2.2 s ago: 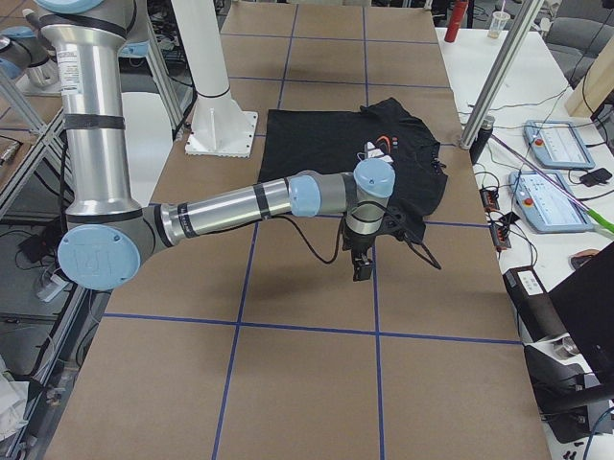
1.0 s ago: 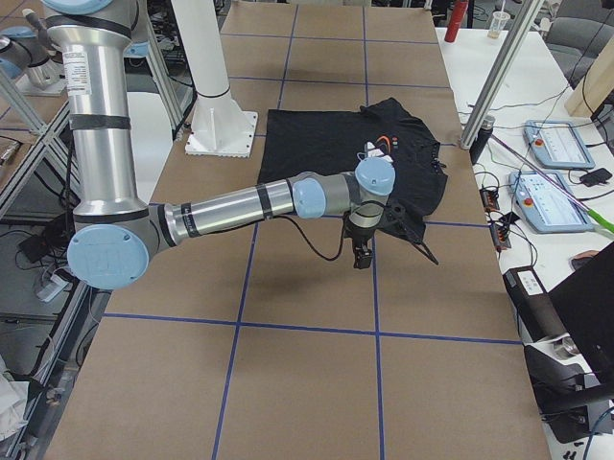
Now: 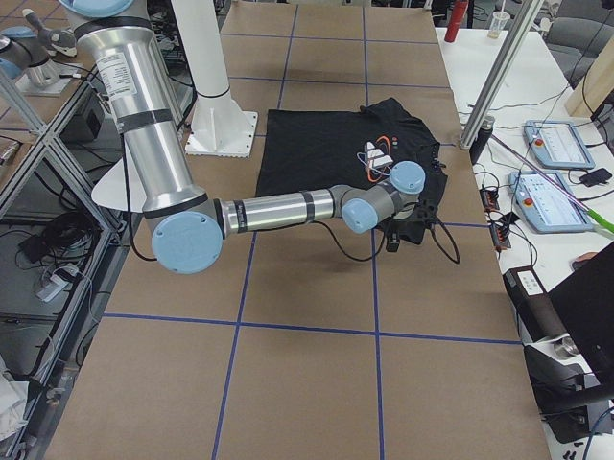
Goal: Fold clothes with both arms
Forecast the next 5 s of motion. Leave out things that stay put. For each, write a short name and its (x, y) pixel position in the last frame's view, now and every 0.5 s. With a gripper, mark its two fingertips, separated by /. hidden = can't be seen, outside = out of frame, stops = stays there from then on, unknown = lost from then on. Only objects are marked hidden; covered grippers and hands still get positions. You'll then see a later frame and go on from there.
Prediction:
robot's right gripper: (407, 215)/(407, 240) (425, 208)/(421, 233) (428, 223)/(423, 248) (427, 221)/(422, 244) (425, 227)/(419, 249) (422, 231)/(417, 250) (422, 233)/(417, 250) (421, 235)/(419, 243) (421, 233)/(421, 234) (421, 210)/(421, 210) (407, 181)/(407, 182)

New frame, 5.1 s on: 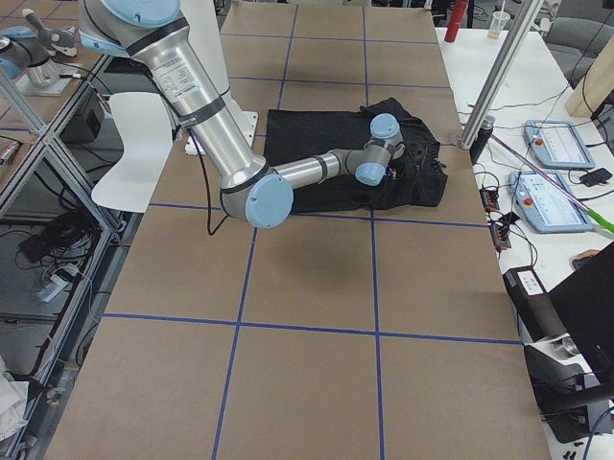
robot's left gripper: outside/(348, 1) outside/(348, 1) (365, 1)/(359, 6) (377, 32)/(372, 35) (385, 65)/(381, 68) (391, 78)/(390, 83) (394, 86)/(395, 91) (392, 94)/(393, 98) stops
robot's right gripper: (404, 175)/(404, 176) (403, 168)/(403, 168) (408, 155)/(405, 167) (394, 144)/(388, 166) (382, 153)/(376, 175) (378, 154)/(372, 176) stops

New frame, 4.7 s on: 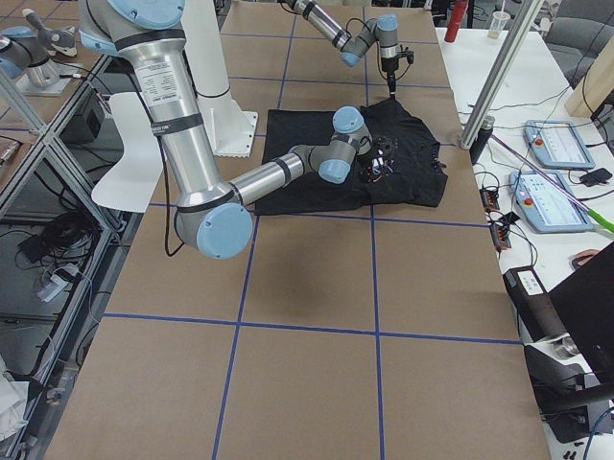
robot's left gripper: (391, 96)/(391, 99) (390, 97)/(391, 100) (390, 98)/(390, 100) (393, 95)/(393, 95) (391, 92)/(391, 92) (390, 110)/(390, 110) (396, 114)/(396, 114) (396, 117)/(396, 117) (395, 113)/(401, 117) (385, 97)/(391, 100) (364, 79)/(367, 79)
robot's right gripper: (377, 157)/(371, 179) (377, 157)/(371, 180) (377, 157)/(371, 180) (376, 157)/(370, 179) (376, 155)/(370, 178) (375, 158)/(369, 181) (375, 160)/(369, 182) (376, 160)/(370, 182) (376, 158)/(370, 181) (364, 169)/(355, 192) (324, 193)/(310, 212)

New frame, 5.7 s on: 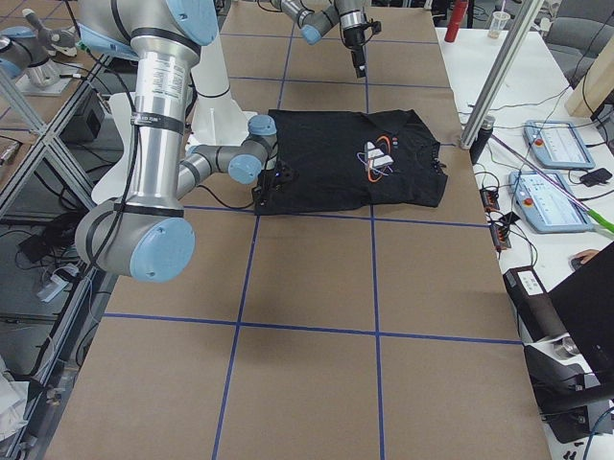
robot's left gripper: (359, 78)/(362, 78) (360, 79)/(363, 78) (359, 80)/(362, 79) (359, 80)/(361, 80) (355, 82)/(360, 83) (316, 92)/(324, 95) (280, 99)/(288, 105) (269, 103)/(276, 110) (267, 107)/(273, 112) stops
robot's right gripper: (280, 193)/(264, 207) (270, 202)/(255, 218) (265, 202)/(251, 217) (261, 207)/(256, 213) (259, 205)/(258, 206) (256, 196)/(255, 196) stops

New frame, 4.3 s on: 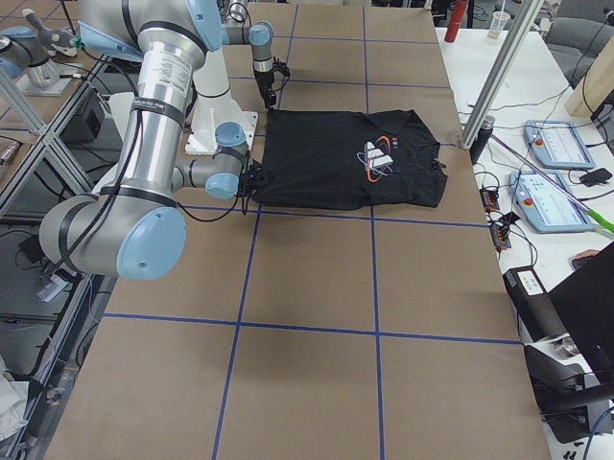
black printed t-shirt: (350, 160) (350, 160) (349, 159) (347, 157) (343, 155) (341, 153) (346, 153) (361, 156) (367, 157) (371, 157) (374, 157)
robot's left gripper: (267, 109)/(271, 113) (269, 111)/(269, 111) (271, 107)/(271, 107) (270, 96)/(270, 96) (269, 89)/(269, 89) (271, 81)/(271, 81) (305, 73)/(305, 73) (342, 73)/(342, 73) (361, 77)/(361, 77) (373, 88)/(373, 88) (389, 91)/(389, 91)
robot's right gripper: (253, 195)/(253, 195) (253, 195)/(253, 195) (253, 195)/(253, 195) (250, 185)/(250, 185) (241, 173)/(241, 174) (242, 164)/(242, 164) (269, 163)/(268, 163) (312, 160)/(311, 160) (346, 175)/(345, 175) (373, 187)/(372, 187) (389, 198)/(389, 198)

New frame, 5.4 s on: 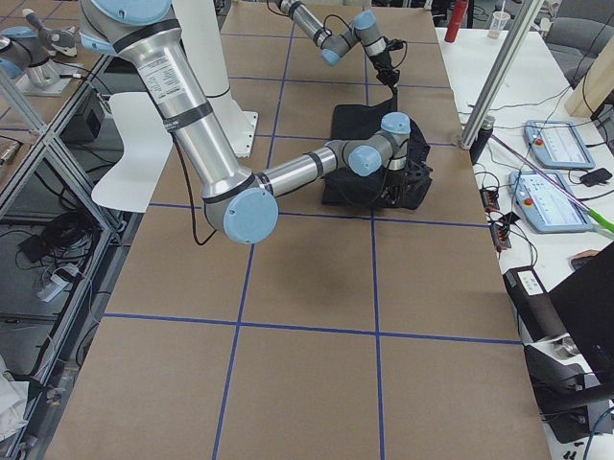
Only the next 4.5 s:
black printed t-shirt: (376, 156) (377, 159) (378, 161) (378, 161) (378, 161) (378, 161) (378, 161) (378, 161) (369, 163) (358, 166)
robot's left gripper: (395, 93)/(395, 93) (399, 95)/(399, 95) (402, 92)/(407, 92) (403, 88)/(412, 88) stops
robot's right gripper: (394, 206)/(394, 206) (399, 209)/(399, 209) (408, 199)/(401, 206) (394, 181)/(378, 197) (358, 180)/(339, 195) (355, 189)/(336, 202) (351, 190)/(337, 201) (343, 193)/(340, 196) (328, 189)/(328, 189) (295, 182)/(295, 182)

